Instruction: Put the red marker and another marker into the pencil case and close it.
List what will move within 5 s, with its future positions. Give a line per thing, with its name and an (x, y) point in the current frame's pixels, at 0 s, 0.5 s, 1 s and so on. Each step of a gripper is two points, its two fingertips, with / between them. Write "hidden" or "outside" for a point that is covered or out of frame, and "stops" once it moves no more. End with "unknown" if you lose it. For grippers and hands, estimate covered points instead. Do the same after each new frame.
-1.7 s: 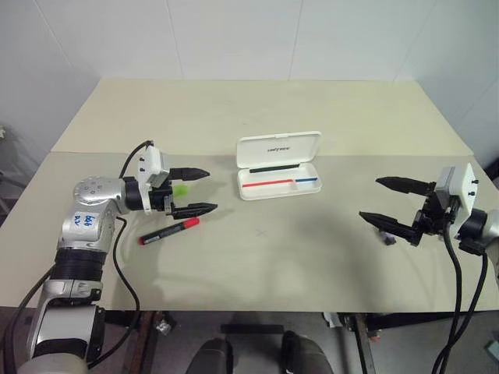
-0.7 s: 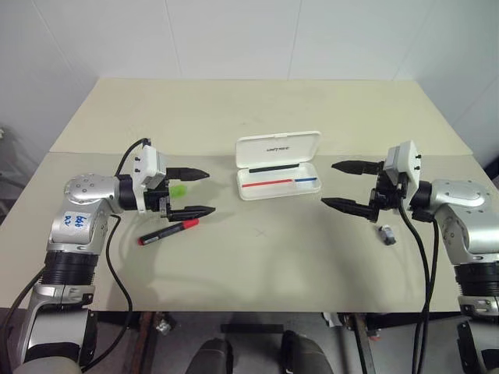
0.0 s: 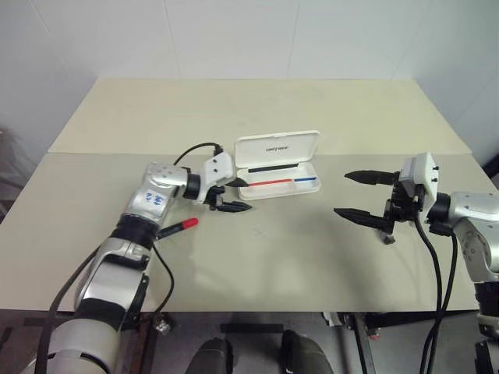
white pencil case: (278, 166) (276, 163) (278, 164) (273, 181) (280, 194) (287, 206) (293, 217) (293, 217) (293, 217) (288, 215) (285, 214)
black marker with red cap: (169, 231) (169, 231) (169, 231) (169, 231) (169, 231) hidden hidden hidden (169, 231) (168, 238) (190, 235)
small grey eraser: (387, 235) (387, 235) (387, 235) (387, 235) (387, 235) (387, 235) (387, 235) (387, 235) (387, 235) (380, 230) (377, 228)
left gripper: (249, 185)/(252, 207) (252, 190)/(255, 206) (255, 197)/(256, 203) (247, 213)/(247, 219) (251, 226)/(252, 233) (261, 232)/(261, 246) (271, 239)/(270, 258) (214, 232)/(217, 261) (144, 231)/(151, 262) (165, 232)/(168, 252) (193, 228)/(194, 243)
right gripper: (345, 175)/(334, 210) (357, 182)/(342, 216) (367, 186)/(349, 220) (361, 182)/(345, 217) (355, 180)/(341, 217) (353, 182)/(339, 217) (350, 183)/(337, 217) (327, 180)/(320, 222) (300, 176)/(302, 226) (302, 180)/(301, 229) (317, 186)/(313, 231)

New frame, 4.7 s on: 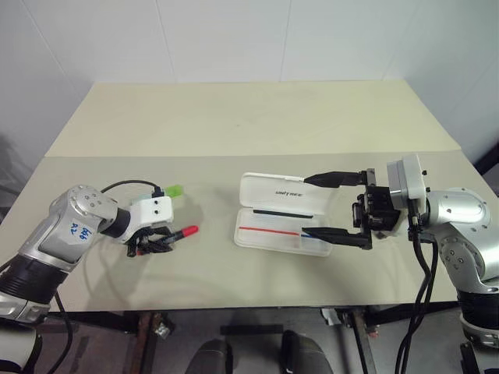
black marker with red cap: (168, 241) (205, 231) (243, 221) (272, 215) (284, 223) (286, 228) (282, 226) stops
left gripper: (172, 234)/(173, 249) (207, 225)/(208, 239) (243, 216)/(243, 228) (271, 210)/(271, 221) (282, 217)/(282, 228) (282, 214)/(282, 238) (246, 217)/(244, 252) (161, 186)/(168, 217) (155, 183)/(161, 211) (150, 185)/(157, 209) (148, 189)/(152, 204)
right gripper: (303, 181)/(302, 229) (326, 189)/(320, 232) (348, 197)/(339, 236) (366, 203)/(353, 239) (370, 202)/(354, 238) (365, 199)/(349, 235) (351, 191)/(337, 228) (324, 170)/(313, 210) (322, 168)/(310, 208) stops

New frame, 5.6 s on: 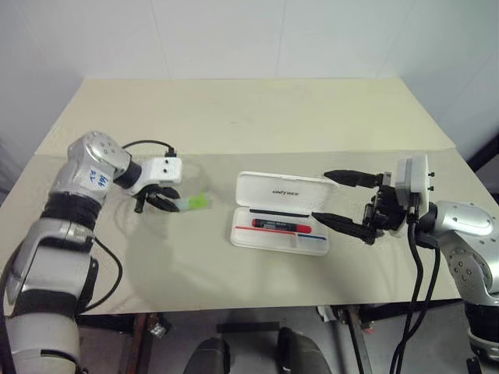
pale blue highlighter with green cap: (180, 205) (232, 222) (249, 230) (264, 231) (266, 234) stops
small grey eraser: (377, 228) (377, 228) (377, 228) (377, 228) (377, 228) (377, 228) (377, 228) (377, 228) (377, 228) (377, 228) (372, 214)
left gripper: (180, 197)/(179, 210) (233, 213)/(232, 229) (251, 223)/(249, 238) (264, 222)/(262, 238) (269, 225)/(265, 244) (277, 223)/(271, 248) (284, 221)/(276, 252) (254, 192)/(247, 229) (219, 166)/(214, 205) (218, 169)/(212, 210) (215, 172)/(210, 213)
right gripper: (324, 175)/(312, 213) (344, 200)/(331, 234) (346, 199)/(331, 238) (346, 198)/(328, 236) (345, 197)/(327, 234) (343, 196)/(325, 233) (342, 196)/(324, 232) (375, 199)/(349, 221) (390, 210)/(369, 223) (378, 225)/(366, 231) (373, 212)/(365, 218)

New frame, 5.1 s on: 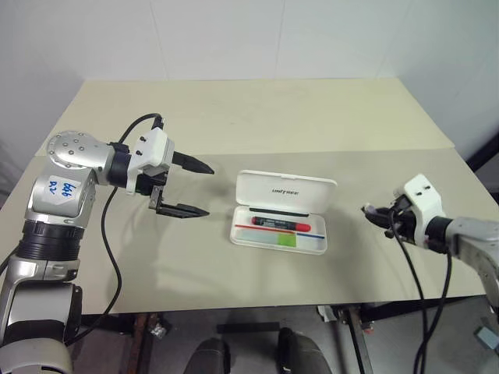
white pencil case: (280, 212) (280, 212) (280, 212) (280, 212) (280, 212) (280, 212) (280, 216) (281, 223) (282, 230) stops
small grey eraser: (371, 211) (334, 222) (308, 238) (306, 242) (306, 242) (306, 242) hidden hidden hidden hidden hidden
left gripper: (214, 173)/(210, 213) (210, 183)/(207, 223) (206, 189)/(205, 229) (207, 187)/(207, 228) (202, 188)/(202, 214) (197, 190)/(197, 201) (208, 199)/(209, 201) (226, 214)/(226, 216) (243, 228)/(244, 231) (256, 227)/(256, 229) (253, 210)/(253, 215)
right gripper: (372, 209)/(365, 216) (336, 218)/(331, 227) (309, 232)/(306, 246) (302, 223)/(301, 256) (325, 202)/(321, 238) (347, 181)/(342, 220) (347, 178)/(341, 217) (342, 179)/(335, 217) (337, 180)/(328, 217) (333, 182)/(322, 220) (327, 183)/(316, 220)

